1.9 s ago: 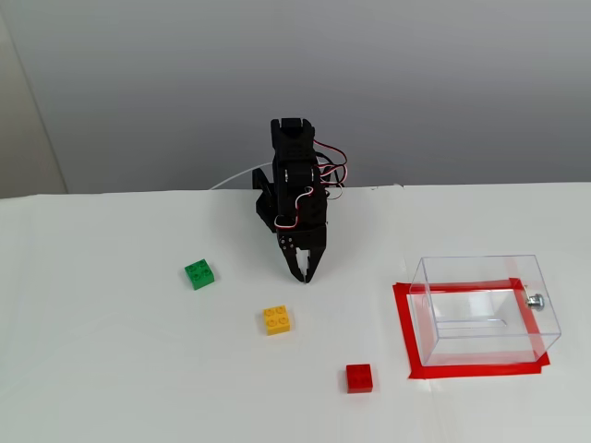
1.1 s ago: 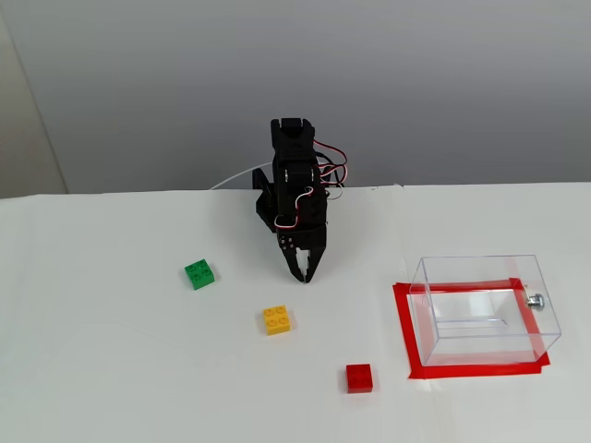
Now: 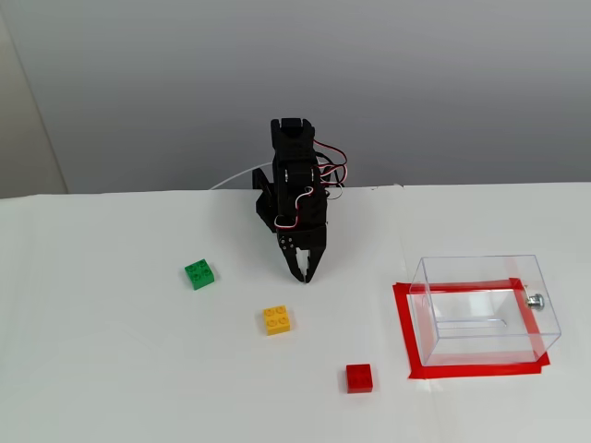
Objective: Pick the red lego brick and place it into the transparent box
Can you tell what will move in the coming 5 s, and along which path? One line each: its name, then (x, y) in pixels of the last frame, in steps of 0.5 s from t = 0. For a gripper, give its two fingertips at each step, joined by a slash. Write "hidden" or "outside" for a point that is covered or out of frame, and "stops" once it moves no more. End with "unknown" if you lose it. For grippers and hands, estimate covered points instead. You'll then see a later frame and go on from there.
gripper: (303, 286)/(303, 286) (303, 286)/(303, 286) (307, 289)/(307, 289) (314, 301)/(314, 301) (343, 309)/(343, 309) (359, 330)/(359, 330) (379, 334)/(379, 334) (383, 339)/(341, 345) (390, 356)/(338, 363) (386, 369)/(335, 375) (384, 378)/(335, 383)

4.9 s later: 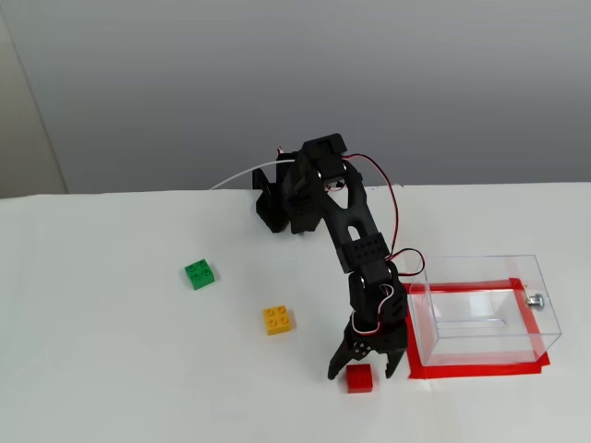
red lego brick: (359, 378) (359, 378) (365, 379) (373, 378) (383, 366) (384, 334) (409, 303) (451, 271) (471, 269) (489, 275) (477, 328)
gripper: (384, 376)/(334, 381) (381, 381)/(333, 385) (384, 385)/(337, 390) (383, 387)/(364, 389) (395, 377)/(375, 380) (398, 343)/(378, 350) (417, 315)/(399, 324) (476, 268)/(465, 281) (486, 263)/(479, 276) (505, 269)/(500, 284) (505, 269)/(497, 293)

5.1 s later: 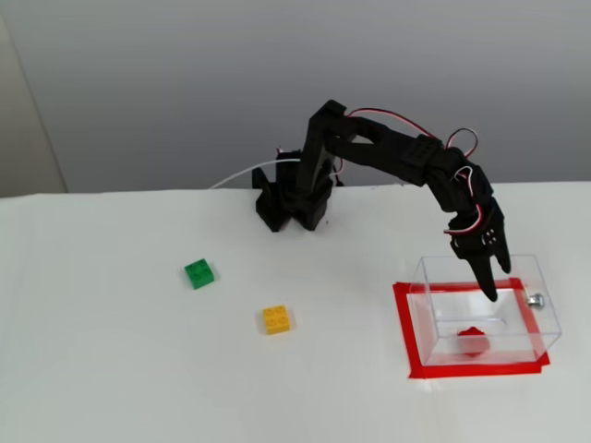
gripper: (505, 269)/(497, 293) (501, 271)/(501, 272) (485, 260)/(485, 260) (403, 242)/(403, 242) (346, 238)/(346, 238) (329, 255)/(329, 255) (305, 287)/(305, 287) (303, 309)/(303, 309) (301, 297)/(301, 297) (302, 290)/(302, 290) (302, 289)/(302, 289)

